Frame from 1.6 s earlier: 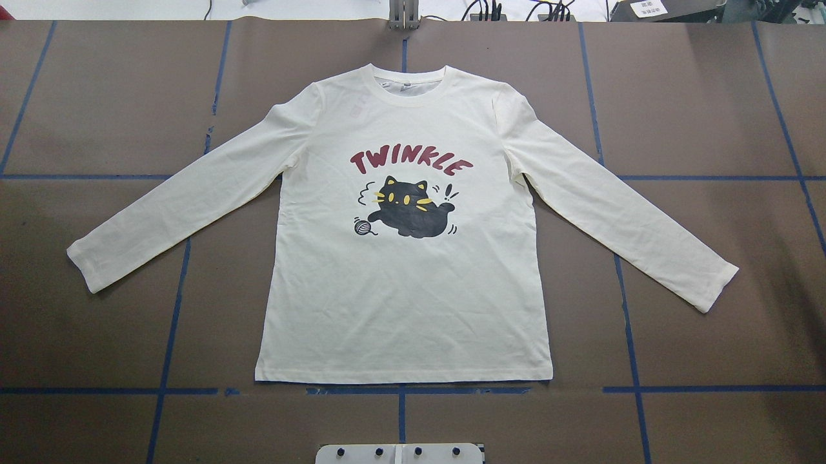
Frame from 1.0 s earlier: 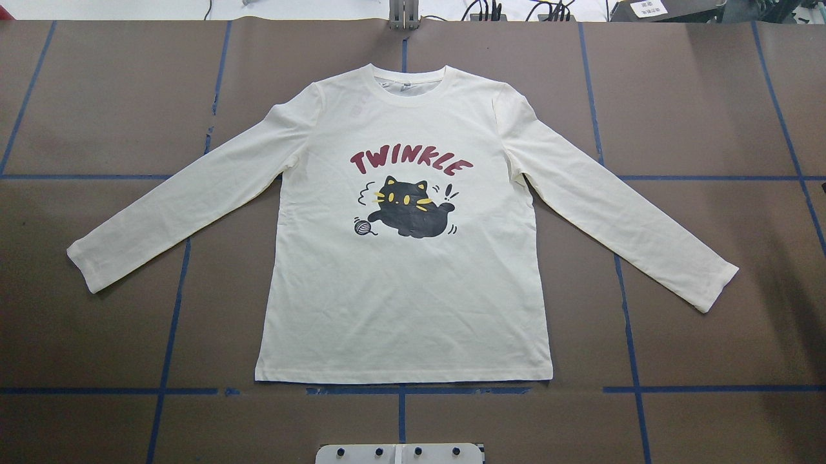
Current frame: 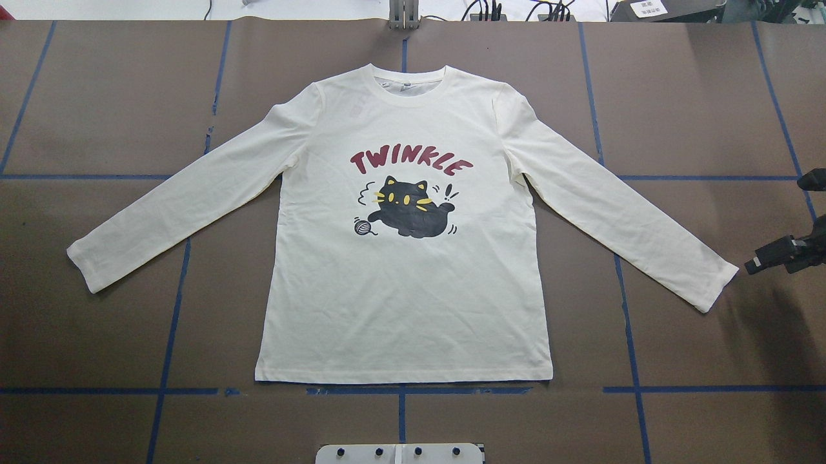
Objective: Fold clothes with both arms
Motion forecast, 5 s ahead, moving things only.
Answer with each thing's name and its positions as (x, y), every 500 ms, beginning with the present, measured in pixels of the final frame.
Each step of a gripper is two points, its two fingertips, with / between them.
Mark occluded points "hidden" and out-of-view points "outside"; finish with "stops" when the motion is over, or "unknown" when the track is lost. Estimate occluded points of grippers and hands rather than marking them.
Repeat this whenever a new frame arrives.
white long-sleeve cat-print shirt: (404, 227) (404, 227) (404, 227) (404, 227) (404, 227) (395, 224) (380, 224) (370, 227) stops
robot's left gripper: outside outside outside outside outside outside outside outside outside outside (15, 220)/(60, 218)
robot's right gripper: (748, 270)/(786, 269) (724, 267)/(762, 270) (724, 270)/(749, 272) (722, 269)/(735, 270) (722, 267)/(722, 267) (631, 206)/(631, 206) (435, 154)/(436, 154) (286, 171)/(286, 171) (263, 186)/(272, 190) (263, 144)/(300, 163) (371, 132)/(406, 154)

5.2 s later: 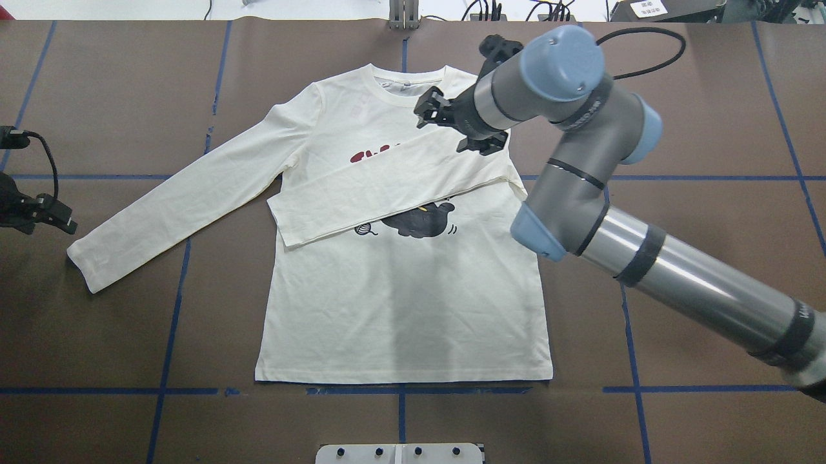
white long-sleeve cat-print shirt: (368, 228) (368, 228) (368, 228) (368, 228) (368, 228) (368, 228) (375, 227) (386, 226) (398, 228) stops
robot's left gripper: (33, 232)/(76, 232) (51, 245)/(84, 247) (57, 249)/(85, 251) (59, 249)/(85, 251) (61, 248)/(87, 250) (75, 249)/(81, 249) (100, 236)/(100, 236) (220, 165)/(220, 165) (438, 141)/(439, 141) (502, 169)/(502, 169) (521, 180)/(523, 179)
robot's right gripper: (422, 125)/(458, 147) (462, 125)/(499, 143) (464, 125)/(501, 144) (463, 125)/(501, 144) (462, 126)/(500, 146) (461, 128)/(500, 147) (462, 126)/(501, 145) (526, 118)/(566, 140) (623, 137)/(664, 157) (644, 141)/(685, 161) (654, 145)/(695, 167)

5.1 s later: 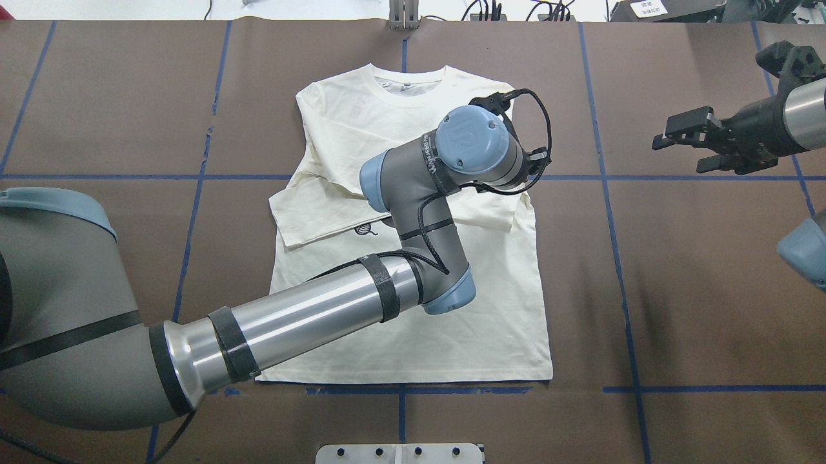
robot's left gripper: (519, 178)/(522, 177) (444, 178)/(469, 165) (350, 210)/(371, 199) (322, 225)/(345, 214) (317, 228)/(344, 216) (316, 230)/(344, 216) (316, 231)/(343, 218) (315, 244)/(342, 230) (276, 343)/(306, 327) (259, 384)/(290, 367) (252, 385)/(282, 369)
robot's right gripper: (653, 146)/(694, 167) (607, 181)/(649, 202) (519, 273)/(556, 296) (502, 364)/(539, 384) (522, 371)/(555, 389) (535, 370)/(557, 382) (545, 369)/(546, 370) (541, 367)/(541, 367) stops

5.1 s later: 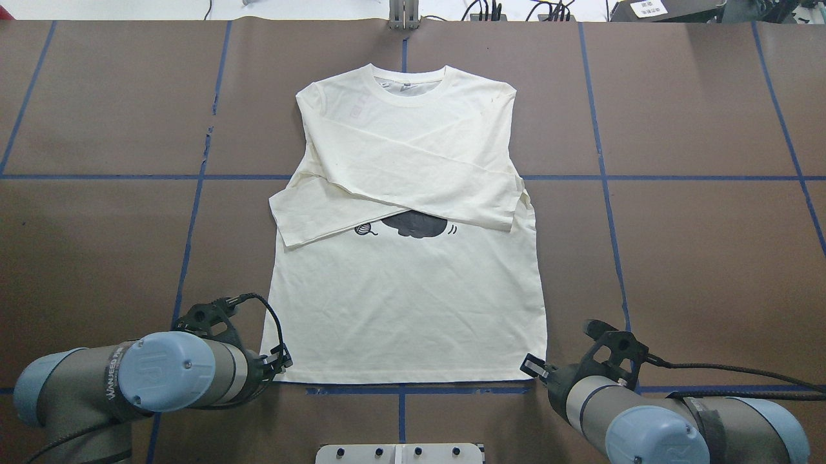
white long-sleeve cat-print shirt: (404, 229) (404, 229) (403, 233) (401, 240) (399, 249) (396, 213) (392, 183) (388, 177) stops
robot's left gripper: (251, 385)/(281, 369) (255, 387)/(275, 376) (264, 386)/(265, 385) (261, 423)/(261, 423) (273, 350)/(273, 349) (263, 218)/(263, 218) (259, 152)/(260, 152) (256, 143)/(256, 143) (255, 138)/(255, 137) (255, 132)/(260, 130) (251, 135)/(261, 129)
robot's right gripper: (539, 367)/(540, 367) (539, 367)/(540, 367) (538, 366)/(538, 366) (550, 387)/(551, 387) (538, 330)/(538, 331) (523, 210)/(523, 210) (512, 136)/(513, 136) (499, 117)/(500, 117) (505, 112)/(506, 113) (507, 116)/(512, 118) (493, 117)/(514, 124)

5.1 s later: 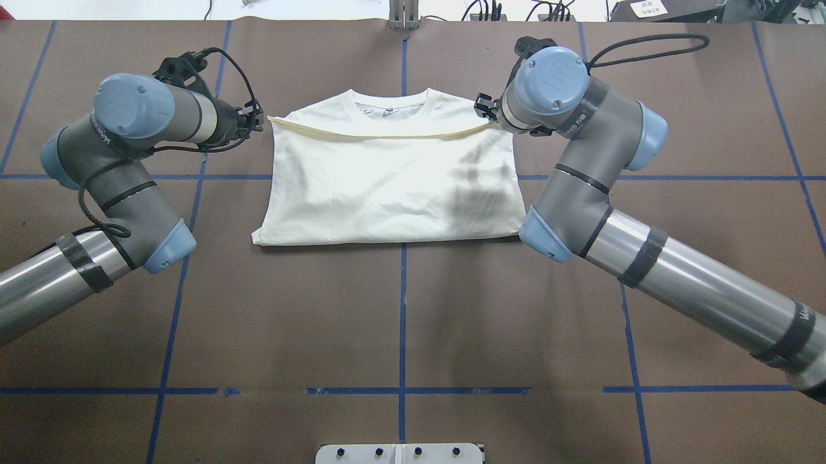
white long-sleeve cat-print shirt: (390, 171) (390, 171) (390, 171) (390, 171) (396, 182) (435, 245) (474, 308) stops
robot's left gripper: (251, 136)/(262, 130) (251, 141)/(264, 133) (251, 140)/(264, 132) (251, 140)/(264, 132) (248, 142)/(262, 134) (253, 140)/(267, 132) (282, 142)/(302, 130) (304, 220)/(338, 195) (313, 280)/(346, 258) (313, 286)/(343, 267) (318, 276)/(329, 269)
robot's right gripper: (494, 124)/(516, 132) (507, 196)/(535, 209) (507, 219)/(536, 234) (509, 229)/(525, 237) (519, 236)/(519, 236) (539, 335)/(539, 335) outside (515, 368)/(565, 391) (514, 289)/(560, 314) stops

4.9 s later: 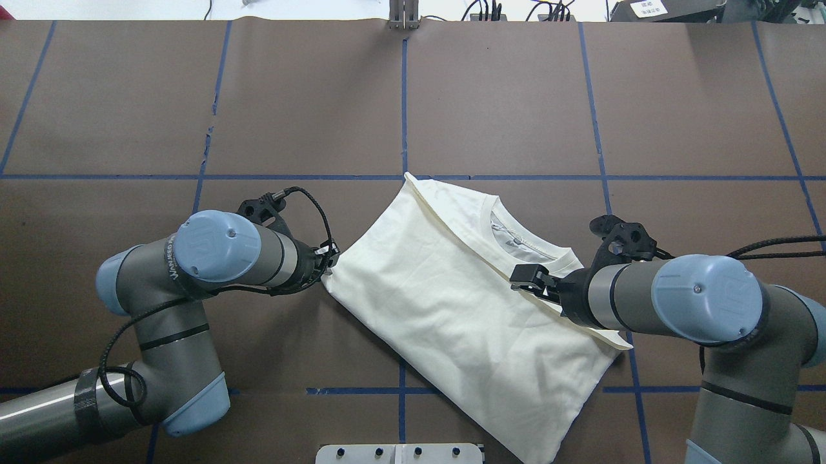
white long-sleeve cat-print shirt: (475, 309) (450, 296) (417, 269) (379, 221) (378, 220) (381, 222) (391, 226) stops
robot's left gripper: (317, 278)/(332, 269) (305, 243)/(307, 242) (302, 139)/(304, 138) (310, 94)/(318, 89) (282, 126)/(306, 111) stops
robot's right gripper: (516, 285)/(561, 310) (517, 282)/(562, 307) (501, 264)/(544, 290) (454, 246)/(496, 273) (421, 258)/(468, 267) (414, 281)/(461, 272) (450, 295)/(495, 279) (514, 292)/(559, 272) (493, 280)/(541, 270) (465, 298)/(503, 309) (471, 319)/(485, 325)

